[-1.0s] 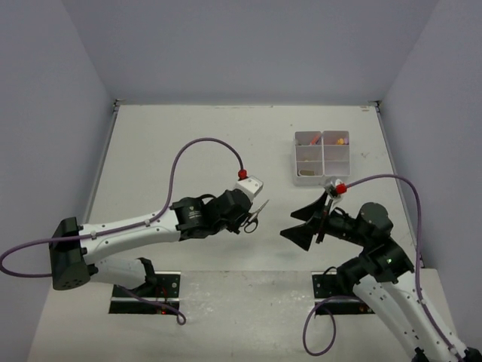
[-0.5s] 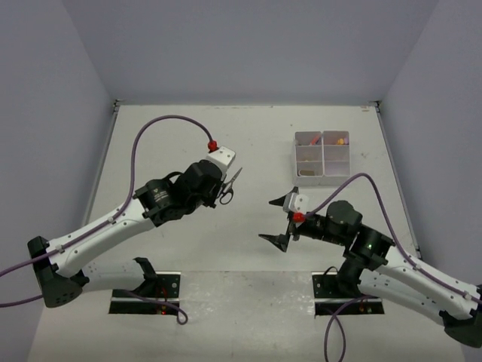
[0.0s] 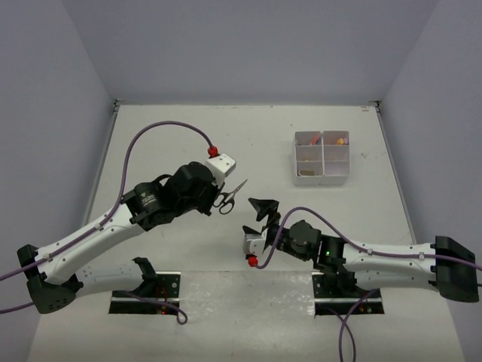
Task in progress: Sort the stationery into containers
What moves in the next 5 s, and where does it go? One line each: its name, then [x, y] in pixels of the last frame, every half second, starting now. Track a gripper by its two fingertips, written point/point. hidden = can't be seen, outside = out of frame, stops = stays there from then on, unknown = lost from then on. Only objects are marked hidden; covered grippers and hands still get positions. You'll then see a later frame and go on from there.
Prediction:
black-handled scissors: [229, 198] [230, 205] [232, 211] [233, 218] [235, 215] [236, 214] [256, 203] [295, 179] [331, 166] hidden hidden
robot's left gripper: [216, 197]/[216, 197] [218, 210]/[218, 210] [222, 213]/[222, 213] [223, 211]/[223, 211] [224, 208]/[224, 208] [227, 208]/[227, 208] [225, 201]/[230, 205] [163, 155]/[197, 160] [171, 189]/[200, 198] [179, 194]/[207, 204] [183, 195]/[210, 206]
robot's right gripper: [242, 226]/[248, 200] [241, 215]/[249, 196] [237, 219]/[241, 202] [240, 219]/[245, 201] [242, 228]/[245, 209] [234, 218]/[236, 204] [232, 208]/[232, 207] [269, 181]/[270, 180] [348, 161]/[349, 162] [353, 150]/[354, 151] [351, 154]/[352, 155]

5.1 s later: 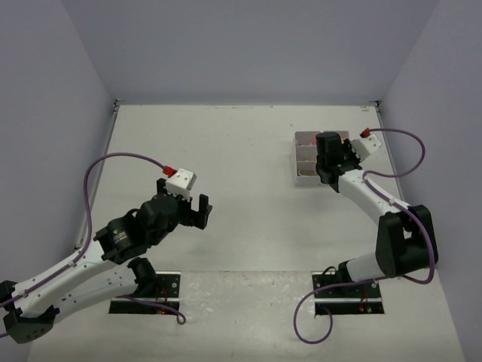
robot's left gripper: [183, 195]/[210, 206] [186, 195]/[212, 206] [187, 195]/[213, 207] [189, 196]/[215, 209] [189, 196]/[215, 209] [190, 196]/[215, 209] [190, 196]/[215, 209] [190, 196]/[215, 209] [190, 196]/[215, 209] [182, 192]/[209, 202] [144, 177]/[174, 174]
robot's right gripper: [352, 156]/[352, 156] [354, 155]/[355, 156] [354, 160]/[355, 161] [353, 157]/[354, 159] [354, 158]/[354, 159] [354, 158]/[354, 159] [352, 159]/[353, 160] [352, 158]/[356, 164] [349, 147]/[363, 167] [343, 129]/[368, 146] [343, 170]/[373, 176]

